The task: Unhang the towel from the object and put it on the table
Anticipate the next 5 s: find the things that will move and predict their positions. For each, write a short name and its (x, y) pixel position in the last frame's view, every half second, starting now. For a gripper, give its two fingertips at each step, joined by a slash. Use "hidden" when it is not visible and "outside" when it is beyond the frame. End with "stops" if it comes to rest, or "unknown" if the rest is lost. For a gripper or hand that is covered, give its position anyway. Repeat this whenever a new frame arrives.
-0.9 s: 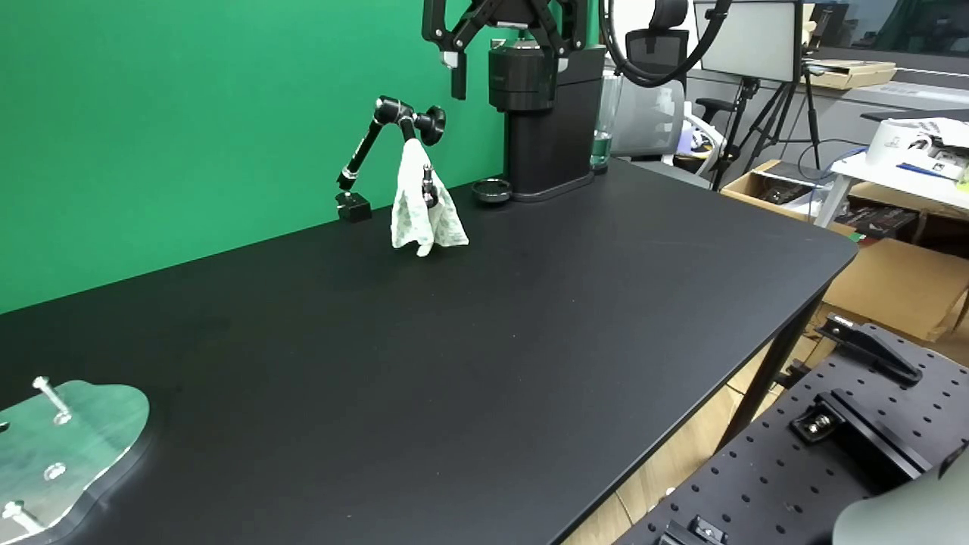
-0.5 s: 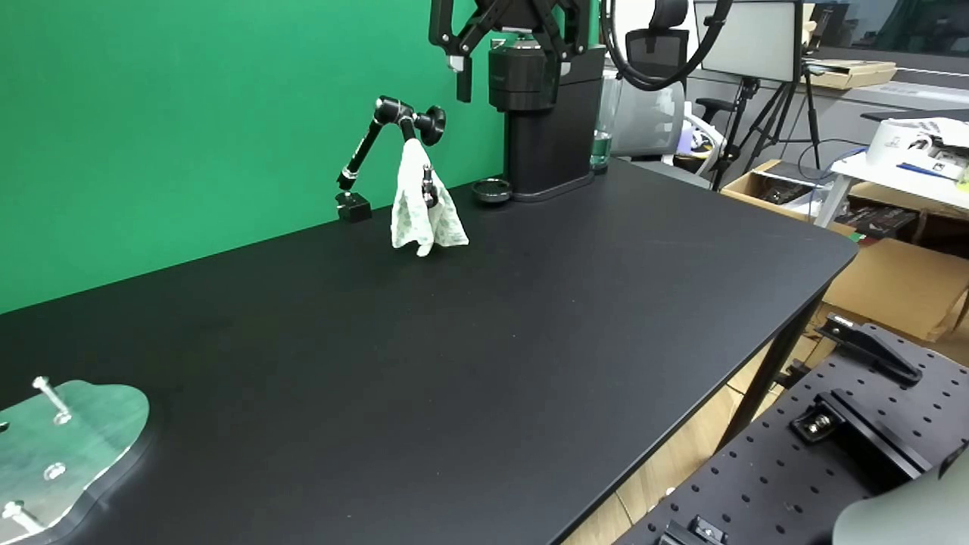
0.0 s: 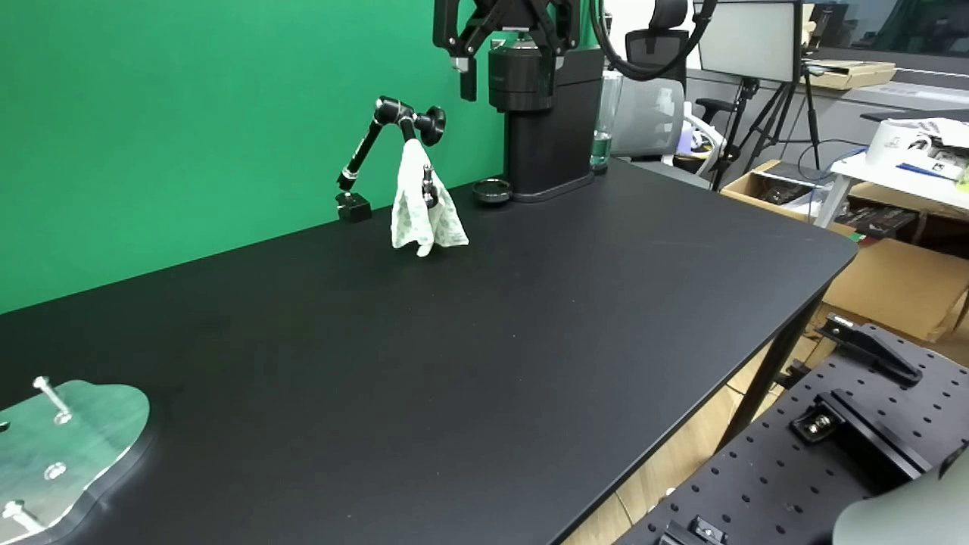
gripper: (539, 93)/(471, 98) (523, 83)/(474, 91) (513, 92)/(470, 101) (494, 115)/(466, 126) (494, 115)/(467, 126) (486, 122)/(476, 133) (479, 128)/(481, 140) (459, 138)/(458, 157) (458, 153)/(456, 173) (453, 167)/(452, 188) (445, 175)/(445, 191)

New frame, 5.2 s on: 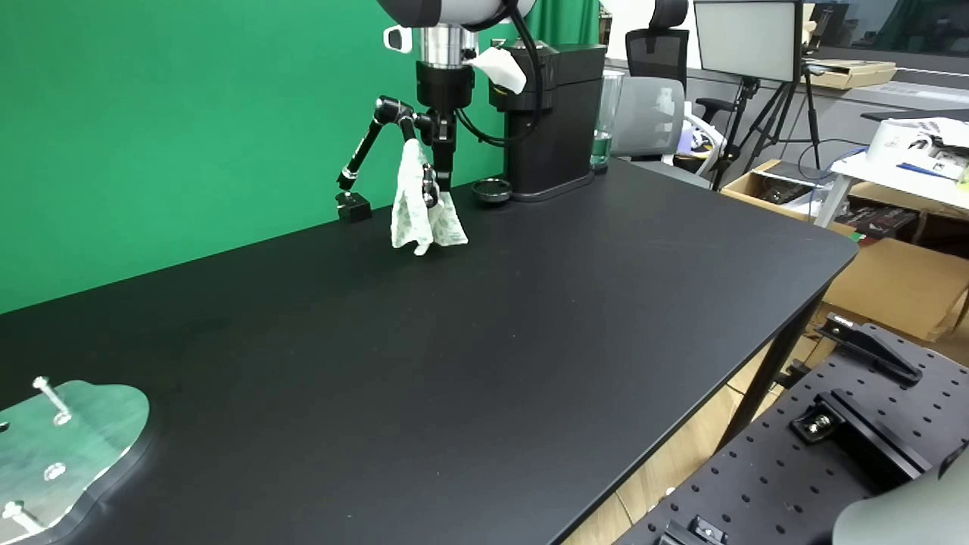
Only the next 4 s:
white patterned towel: (424, 206) (424, 204) (428, 203) (459, 187) (498, 168) (531, 152) (525, 183) (517, 217) (510, 247)
gripper: (444, 177)/(443, 188) (440, 182)/(440, 182) (441, 178)/(441, 178) (483, 147)/(483, 147) (522, 98)/(521, 98) (537, 74)/(537, 74) (531, 105)/(522, 105) (542, 140)/(512, 137) (560, 141)/(518, 148)

